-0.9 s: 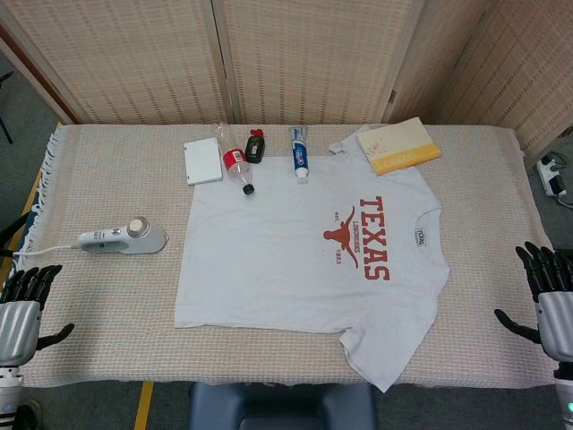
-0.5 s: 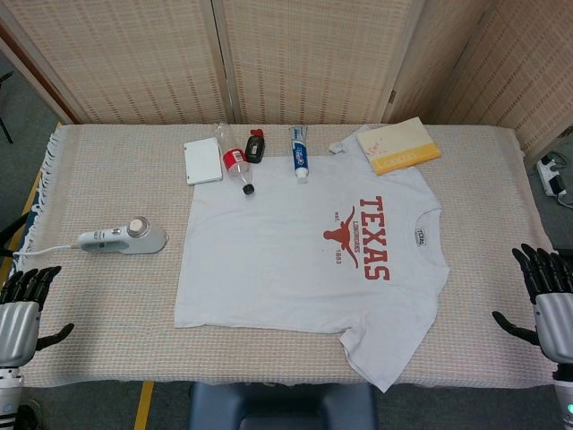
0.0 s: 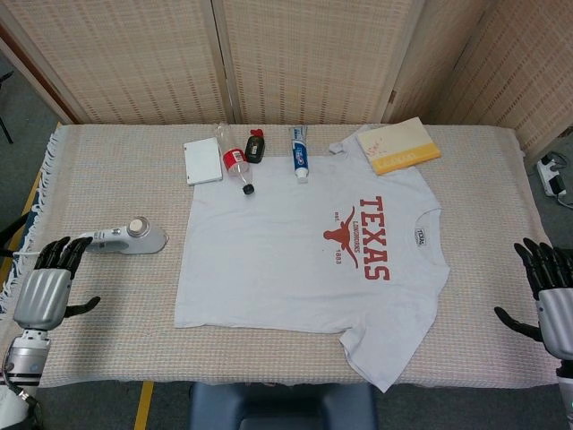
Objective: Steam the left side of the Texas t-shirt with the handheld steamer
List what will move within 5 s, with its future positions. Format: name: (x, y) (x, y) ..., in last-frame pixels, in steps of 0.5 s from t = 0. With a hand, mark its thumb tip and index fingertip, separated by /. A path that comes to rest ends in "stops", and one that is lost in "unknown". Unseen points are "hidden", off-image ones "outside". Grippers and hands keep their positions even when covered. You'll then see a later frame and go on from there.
white handheld steamer: (126, 238) (126, 238) (126, 238) (126, 238) (126, 238) (129, 231) (162, 241) (210, 263) (229, 273) (204, 259) (178, 239)
left robot hand: (98, 298)/(91, 238) (116, 263)/(112, 208) (117, 250)/(116, 213) (113, 247)/(112, 221) (113, 246)/(110, 224) (119, 241)/(113, 221) (149, 248)/(147, 226) (193, 264)/(198, 242) (213, 272)/(222, 250) (189, 260)/(196, 239) (165, 245)/(165, 222)
right robot hand: (496, 308)/(515, 245) (501, 305)/(524, 241) (497, 305)/(517, 239) (495, 305)/(514, 240) (490, 306)/(507, 242) (457, 315)/(457, 256) (426, 331)/(404, 280) (408, 342)/(379, 296) stops

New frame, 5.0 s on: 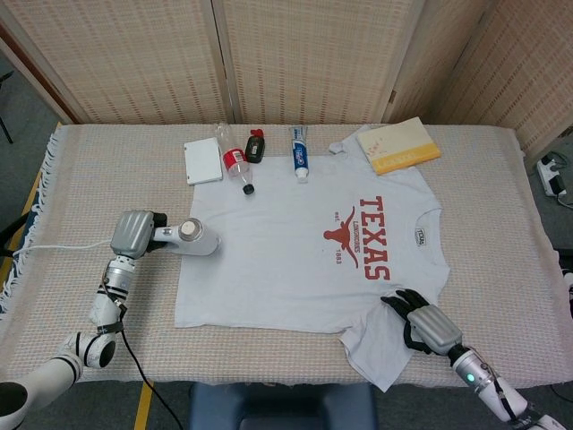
white handheld steamer: (178, 239) (225, 287) (209, 294) (158, 295) (198, 273) (232, 264) (208, 236) (171, 224) (143, 231) (129, 243) (127, 244)
left robot hand: (165, 245)/(165, 222) (209, 285)/(218, 263) (192, 294)/(201, 273) (141, 297)/(147, 275) (180, 275)/(188, 254) (218, 262)/(226, 242) (195, 237)/(198, 218) (158, 231)/(156, 209) (132, 238)/(126, 215) (120, 249)/(111, 215) (121, 249)/(107, 199)
right robot hand: (407, 344)/(381, 298) (411, 344)/(386, 297) (410, 344)/(385, 297) (408, 343)/(383, 297) (412, 342)/(388, 297) (413, 342)/(389, 297) (413, 342)/(389, 296) (415, 339)/(392, 291) (418, 337)/(394, 288) (421, 334)/(399, 285) (424, 332)/(403, 281)

